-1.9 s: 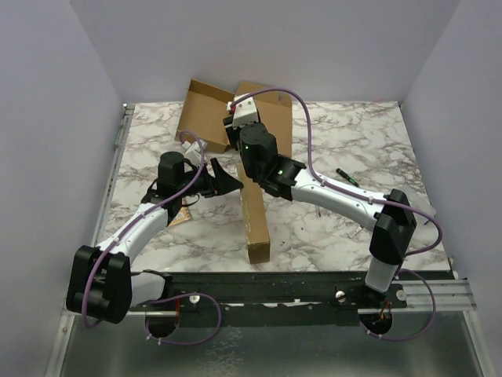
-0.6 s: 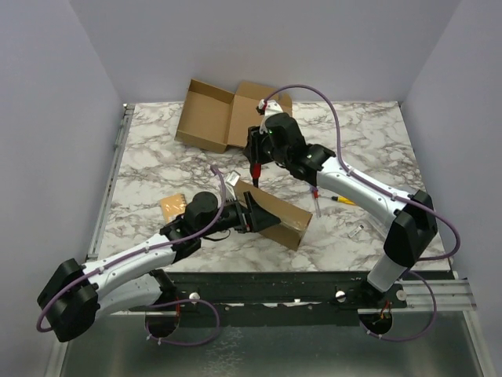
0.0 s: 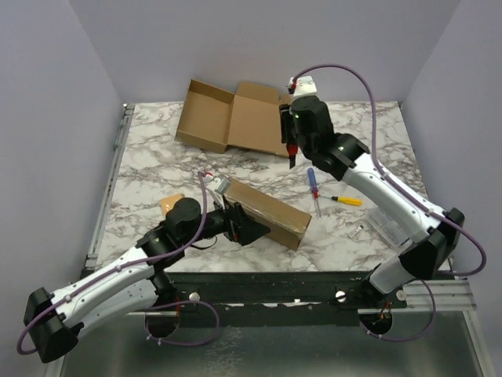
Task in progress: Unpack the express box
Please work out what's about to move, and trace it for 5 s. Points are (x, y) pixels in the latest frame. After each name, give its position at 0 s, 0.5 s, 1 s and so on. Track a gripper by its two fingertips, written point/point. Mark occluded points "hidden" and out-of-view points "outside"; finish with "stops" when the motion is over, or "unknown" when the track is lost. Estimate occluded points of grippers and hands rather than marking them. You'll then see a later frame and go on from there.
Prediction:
taped brown cardboard box: (267, 213) (266, 212) (261, 209) (262, 203) (269, 194) (268, 183) (263, 179) (263, 180) (263, 181) (264, 183) (265, 186)
red and black utility knife: (291, 142) (336, 204) (322, 214) (314, 210) (317, 186) (321, 172) (325, 173) (335, 179) (316, 194) (285, 204) (253, 208)
robot's left gripper: (255, 218)/(270, 228) (228, 157)/(253, 159) (225, 180)/(246, 178) (219, 190)/(238, 185) (241, 209)/(258, 206) (240, 179)/(262, 185) (240, 164)/(263, 172) (268, 145)/(286, 158) (277, 157)/(293, 171) (277, 159)/(293, 168) (279, 163)/(294, 172)
robot's right gripper: (284, 125)/(296, 122) (328, 184)/(341, 182) (309, 219)/(319, 220) (309, 187)/(320, 188) (315, 155)/(326, 155) (322, 159)/(333, 159) (318, 156)/(329, 155) (334, 159)/(346, 158) (313, 181)/(322, 174) (262, 214)/(259, 199) (239, 215)/(234, 202)

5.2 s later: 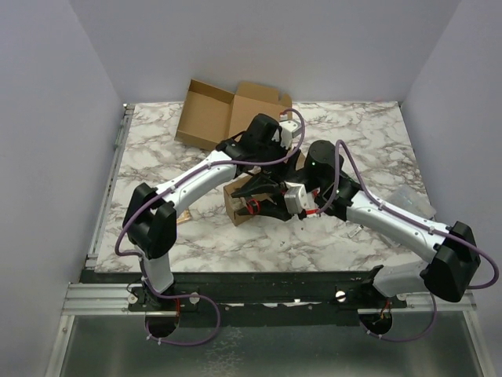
red and black utility knife: (253, 207) (249, 207) (274, 197) (261, 193) (258, 199) (255, 205) (254, 202) (256, 191) (258, 185) (242, 180) (226, 174)
robot's left gripper: (280, 165)/(294, 176) (282, 171)/(297, 186) (270, 146)/(291, 157) (238, 147)/(251, 167) (249, 167)/(254, 182) (258, 176)/(261, 185) (259, 173)/(261, 176) (259, 157)/(262, 160) (254, 158)/(264, 168) (264, 165)/(271, 172) (229, 155)/(240, 162)
robot's right gripper: (238, 213)/(233, 199) (237, 213)/(232, 200) (261, 205)/(260, 189) (248, 192)/(250, 183) (244, 205)/(244, 197) (241, 207)/(241, 198) (241, 203)/(242, 194) (248, 201)/(251, 194) (250, 194)/(253, 189) (249, 193)/(251, 187) (271, 181)/(291, 181)

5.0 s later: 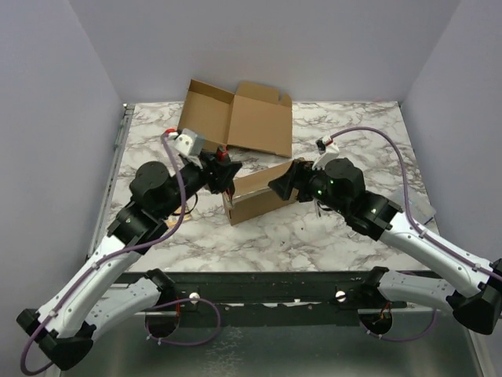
red and black utility knife: (226, 174) (215, 181) (203, 188) (216, 183) (224, 175) (227, 173) (228, 174) (229, 175) (231, 176) (234, 180) (235, 185)
robot's left gripper: (230, 155)/(241, 162) (205, 159)/(218, 165) (206, 169)/(218, 176) (219, 166)/(230, 175) (229, 161)/(240, 171) (230, 159)/(241, 170) (232, 158)/(243, 169) (233, 160)/(244, 171) (235, 161)/(245, 172) (238, 167)/(248, 178) (244, 174)/(253, 186)
robot's right gripper: (270, 181)/(290, 181) (283, 153)/(305, 173) (287, 158)/(307, 179) (294, 157)/(310, 177) (301, 157)/(314, 172) (301, 156)/(313, 171) (300, 156)/(313, 170) (300, 156)/(313, 170) (300, 156)/(312, 170) (301, 158)/(312, 173) (302, 160)/(312, 176)

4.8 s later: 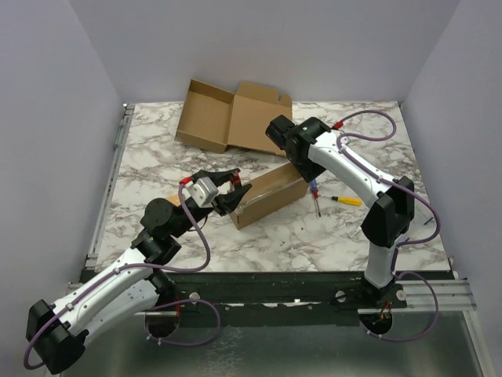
taped brown cardboard box: (269, 195) (269, 196) (268, 198) (270, 199) (275, 198) (280, 198) (281, 199) (282, 200) (282, 201) (280, 201) (280, 197)
red and black utility knife: (237, 185) (233, 186) (236, 185) (238, 186) (240, 190) (242, 194) (245, 192) (249, 202) (253, 208) (255, 200) (257, 179)
robot's left gripper: (242, 172)/(251, 184) (237, 172)/(248, 183) (240, 172)/(250, 182) (241, 173)/(251, 183) (243, 178)/(253, 190) (250, 182)/(259, 195) (248, 179)/(258, 190) (260, 194)/(269, 208) (263, 199)/(273, 213) (249, 188)/(262, 198) (258, 164)/(272, 175)
robot's right gripper: (301, 160)/(312, 175) (301, 161)/(311, 176) (280, 166)/(301, 184) (272, 179)/(282, 194) (278, 179)/(286, 196) (286, 178)/(293, 195) (286, 179)/(293, 196) (287, 181)/(295, 198) (288, 181)/(296, 198) (287, 181)/(295, 197) (285, 174)/(294, 192)

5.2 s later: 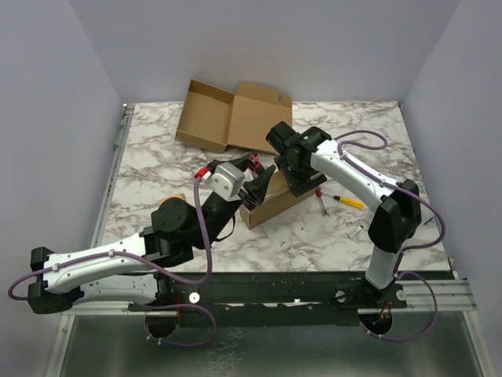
taped brown cardboard box: (281, 195) (280, 192) (280, 190) (282, 188) (282, 188) (282, 188) (280, 188) (273, 187) (262, 188) (271, 202) (268, 207)
red and black utility knife: (257, 168) (232, 195) (211, 221) (210, 239) stops
robot's left gripper: (258, 154)/(273, 164) (199, 168)/(215, 171) (202, 194)/(215, 194) (204, 222)/(216, 220) (201, 209)/(227, 202) (260, 152)/(287, 160) (279, 160)/(303, 175) (272, 159)/(292, 170) (249, 163)/(264, 164) (248, 183)/(264, 178) (231, 187)/(249, 184)
robot's right gripper: (283, 170)/(296, 192) (279, 160)/(304, 174) (286, 163)/(316, 163) (308, 171)/(334, 175) (307, 165)/(328, 168) (314, 174)/(327, 182) (311, 180)/(323, 188) (310, 186)/(321, 193) (300, 190)/(310, 198) (295, 201)/(305, 209) (295, 203)/(304, 210)

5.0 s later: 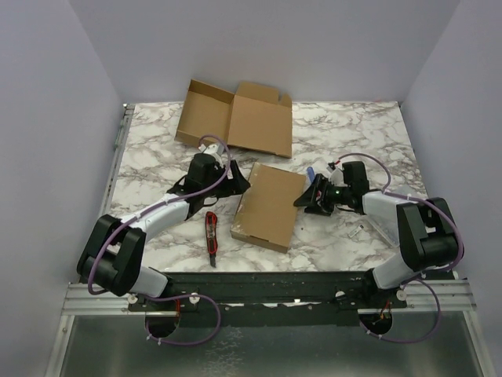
robot's left gripper: (231, 187)/(249, 184) (231, 193)/(241, 191) (222, 194)/(229, 192) (229, 174)/(244, 170) (236, 170)/(246, 167) (233, 169)/(240, 166) (226, 172)/(244, 169) (225, 212)/(239, 210) (227, 219)/(239, 217) (221, 221)/(230, 218) (230, 214)/(239, 213)
robot's right gripper: (295, 203)/(304, 210) (293, 204)/(302, 209) (293, 202)/(302, 207) (296, 200)/(305, 204) (296, 200)/(306, 203) (297, 198)/(306, 203) (298, 198)/(311, 202) (296, 215)/(308, 217) stops

